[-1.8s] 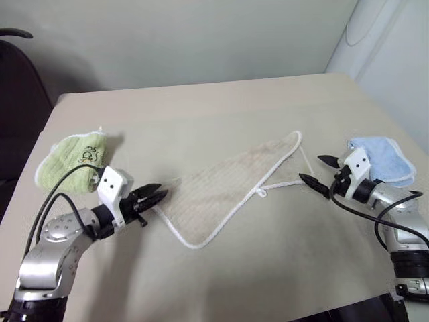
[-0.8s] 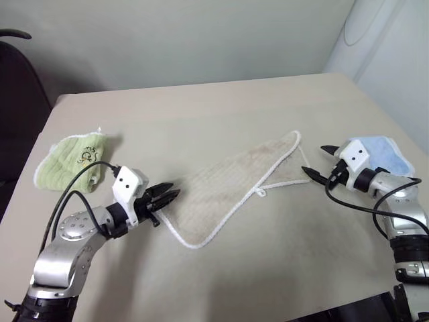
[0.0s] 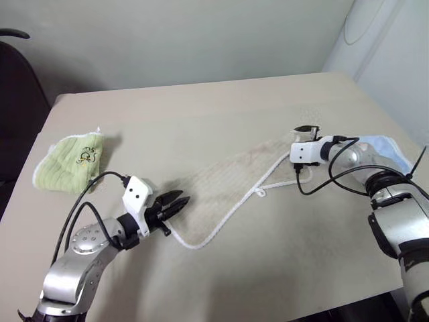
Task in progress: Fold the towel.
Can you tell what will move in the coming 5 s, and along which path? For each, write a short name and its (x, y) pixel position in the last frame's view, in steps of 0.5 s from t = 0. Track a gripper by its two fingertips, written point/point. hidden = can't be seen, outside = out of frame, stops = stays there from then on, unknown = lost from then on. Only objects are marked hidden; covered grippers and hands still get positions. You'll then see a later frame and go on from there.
beige towel with white trim: (227, 188) (227, 188) (227, 188) (227, 188) (227, 188) (227, 188) (228, 187) (232, 171) (238, 143) (239, 124) (243, 173)
left gripper: (184, 191)/(190, 197) (187, 203)/(189, 221) (191, 215)/(187, 245) (197, 226)/(190, 265) (201, 232)/(196, 270) (199, 229)/(194, 266) (198, 233)/(196, 250) (188, 183)/(188, 186) (172, 91)/(174, 94) (142, 102)/(144, 105) (153, 190)/(155, 193)
right gripper: (294, 129)/(292, 155) (294, 133)/(293, 152) (294, 137)/(293, 148) (294, 141)/(294, 145) (295, 141)/(295, 144) (295, 141)/(296, 145) (296, 142)/(296, 145) (308, 129)/(308, 133) (327, 108)/(327, 112) (342, 122)/(342, 125) (338, 170)/(337, 175)

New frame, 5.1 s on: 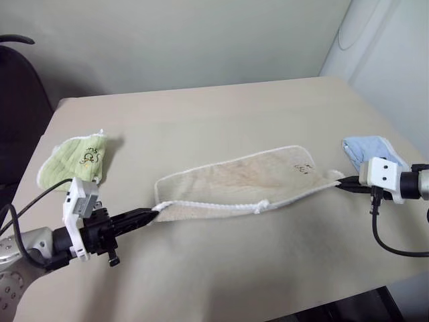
beige towel with white trim: (245, 184) (235, 182) (229, 180) (229, 180) (229, 180) (229, 180) (229, 180) (245, 172) (232, 175) (223, 178) (223, 178)
left gripper: (157, 210)/(160, 213) (155, 189)/(157, 192) (151, 174)/(163, 179) (169, 165)/(185, 178) (187, 158)/(206, 178) (193, 161)/(212, 180) (192, 162)/(212, 180) (179, 162)/(200, 178) (179, 165)/(200, 179) (180, 168)/(201, 183) (175, 177)/(196, 184)
right gripper: (337, 180)/(335, 186) (311, 158)/(310, 162) (297, 145)/(298, 152) (309, 150)/(311, 155) (316, 158)/(326, 171) (297, 147)/(306, 168) (296, 149)/(300, 156) (315, 135)/(316, 139) (267, 156)/(267, 159) (242, 162)/(237, 172) (246, 165)/(244, 171)

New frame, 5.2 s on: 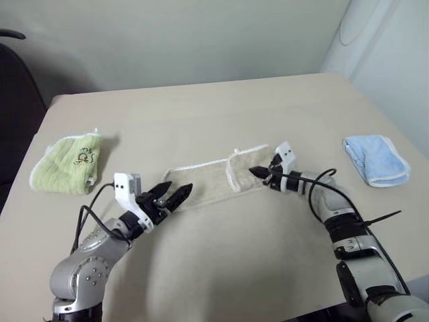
beige towel with white trim: (223, 178) (223, 178) (225, 178) (228, 177) (219, 173) (232, 166) (234, 174) stops
left gripper: (172, 181)/(192, 184) (180, 207)/(182, 209) (181, 202)/(183, 204) (182, 196)/(184, 198) (183, 180)/(185, 183) (248, 163)/(249, 166) (255, 176)/(267, 187) (219, 143)/(226, 149) (217, 141)/(221, 144) (199, 144)/(203, 147) (186, 152)/(189, 154)
right gripper: (249, 168)/(249, 170) (249, 146)/(249, 149) (250, 145)/(250, 147) (253, 143)/(253, 145) (263, 142)/(263, 145) (276, 134)/(276, 137) (288, 137)/(288, 140) (247, 140)/(247, 142) (243, 158)/(243, 160) (250, 160)/(250, 162) (254, 162)/(255, 165)

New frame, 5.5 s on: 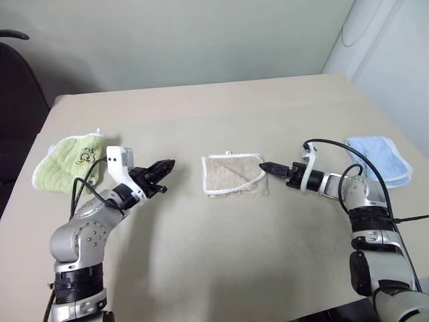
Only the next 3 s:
beige towel with white trim: (234, 174) (232, 174) (232, 174) (276, 138) (327, 121) (351, 136) (369, 146)
left gripper: (173, 160)/(175, 162) (176, 162)/(179, 164) (180, 165)/(182, 167) (183, 164)/(186, 166) (187, 164)/(189, 166) (190, 165)/(193, 166) (184, 162)/(186, 164)
right gripper: (259, 164)/(260, 167) (236, 170)/(241, 176) (241, 172)/(243, 174) (286, 131)/(288, 135) (346, 118)/(351, 129) (380, 136)/(387, 155) (414, 148)/(426, 176)

